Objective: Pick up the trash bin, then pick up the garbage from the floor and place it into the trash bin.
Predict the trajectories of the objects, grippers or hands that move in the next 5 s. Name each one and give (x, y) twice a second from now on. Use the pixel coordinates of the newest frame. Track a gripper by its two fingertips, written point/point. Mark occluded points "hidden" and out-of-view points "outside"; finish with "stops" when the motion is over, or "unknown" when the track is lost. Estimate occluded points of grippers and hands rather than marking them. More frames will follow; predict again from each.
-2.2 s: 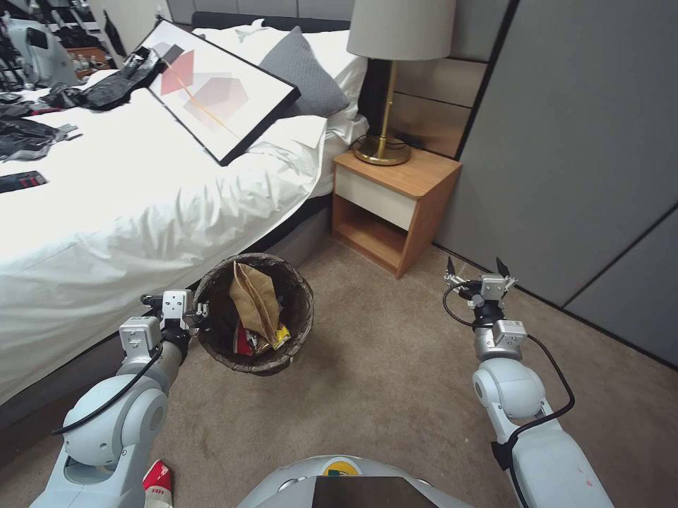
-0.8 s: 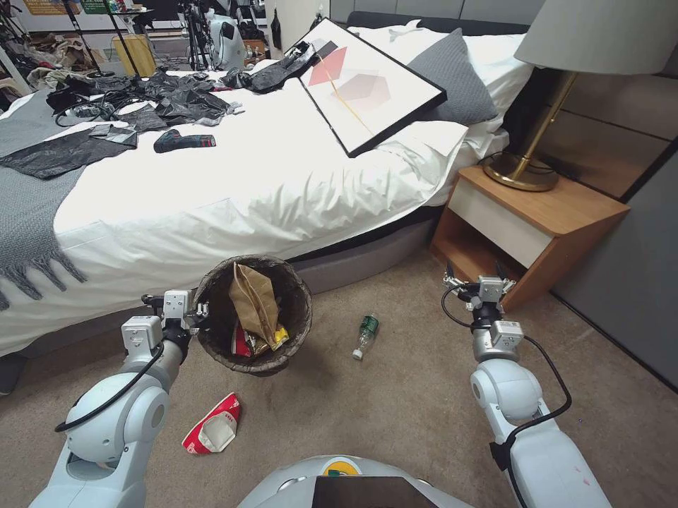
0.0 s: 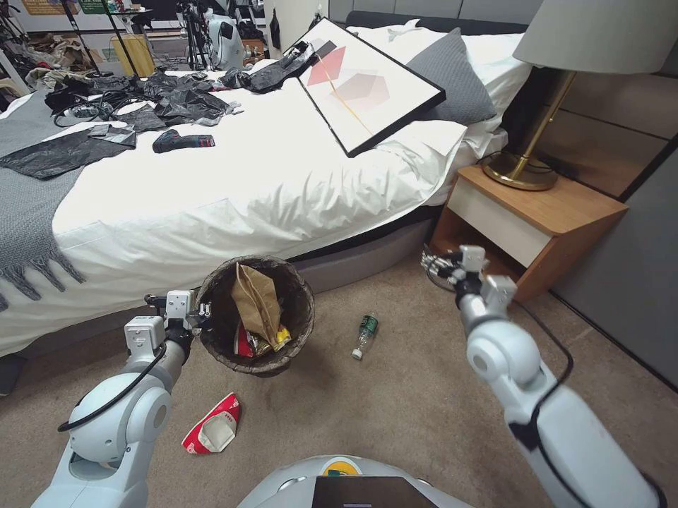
clear plastic bottle with green label: (366, 337) (366, 337) (366, 337) (366, 337) (366, 337) (366, 337) (366, 337) (366, 337) (367, 337) (373, 338) (379, 334)
robot's right gripper: (467, 245)/(426, 242) (425, 255)/(392, 251) (418, 288)/(386, 282) (400, 308)/(370, 300) (387, 322)/(358, 313) (392, 320)/(364, 312) (382, 326)/(354, 317) (387, 337)/(360, 329) (383, 340)/(358, 334) (381, 339)/(365, 335) (379, 333)/(371, 330)

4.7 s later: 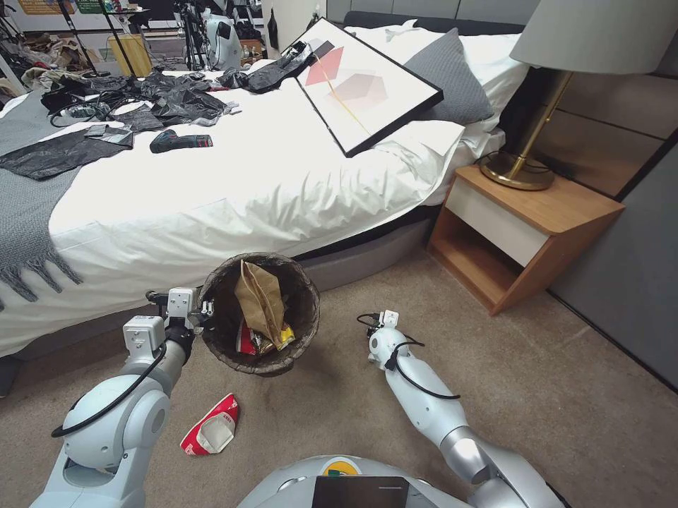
clear plastic bottle with green label: (376, 339) (381, 330) (406, 296) (385, 251) (349, 222) (304, 230) (280, 260) (255, 291) (247, 308) (250, 318) (250, 320)
robot's right gripper: (378, 337)/(366, 333) (383, 323)/(375, 320) (406, 289)/(397, 287) (390, 236)/(379, 236) (348, 199)/(337, 203) (286, 203)/(274, 210) (254, 264)/(242, 270) (241, 293)/(230, 299) (230, 298)/(218, 304) (245, 290)/(214, 304) (249, 276)/(207, 295)

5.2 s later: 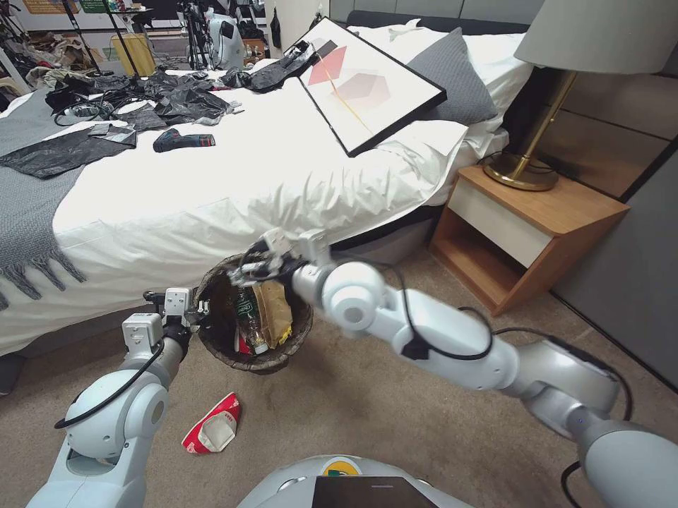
crushed red and white paper cup: (214, 427) (214, 427) (214, 427) (214, 427) (214, 427) (214, 427) (217, 424) (231, 414) (258, 397) (285, 390) (311, 383)
robot's right gripper: (262, 251)/(221, 268) (374, 189)/(334, 197) (463, 208)/(420, 213) (492, 256)/(445, 255) (493, 253)/(445, 251) (493, 253)/(446, 252) (492, 254)/(445, 252) (495, 255)/(447, 253) (495, 253)/(448, 251) (487, 256)/(441, 254) (485, 257)/(439, 256)

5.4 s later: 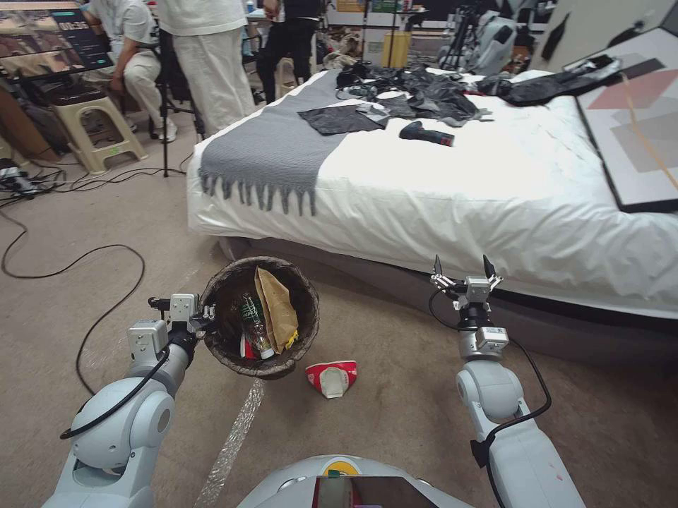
crushed red and white paper cup: (332, 378) (358, 380) (370, 382) stops
robot's right gripper: (484, 255)/(439, 255) (483, 257)/(438, 256) (483, 252)/(435, 254) (421, 272)/(388, 284) (396, 311)/(368, 327) (380, 323)/(354, 342) (369, 338)/(345, 361) (367, 360)/(344, 385) (368, 371)/(346, 396) (374, 379)/(354, 401) (364, 381)/(357, 389)

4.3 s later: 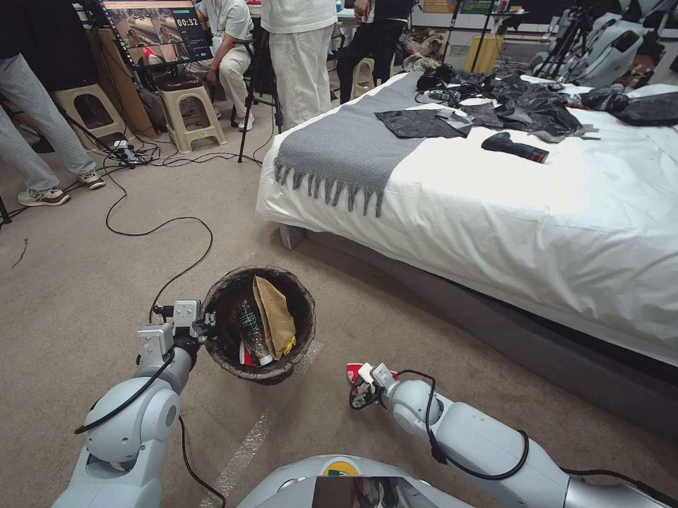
crushed red and white paper cup: (371, 382) (370, 382) (370, 381) (371, 367) (375, 334) (363, 280) (321, 263) (267, 276) (246, 299) (247, 324) (251, 334)
robot's right gripper: (374, 374)/(352, 398) (367, 381)/(355, 394) (363, 381)/(362, 382) (362, 366)/(362, 366) (369, 325)/(368, 325) (356, 272)/(356, 272) (306, 230)/(306, 230) (249, 249)/(249, 249) (234, 296)/(234, 297) (234, 317)/(234, 317) (240, 310)/(226, 316)

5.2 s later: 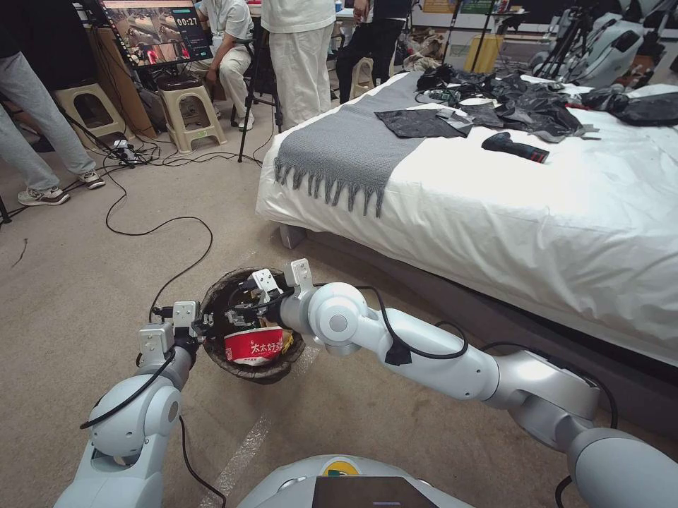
robot's right gripper: (244, 303)/(220, 313) (269, 264)/(228, 279) (360, 215)/(324, 220) (451, 209)/(410, 211) (496, 260)/(449, 256) (503, 263)/(455, 259) (508, 262)/(459, 257) (507, 260)/(458, 256) (504, 259)/(456, 256) stops

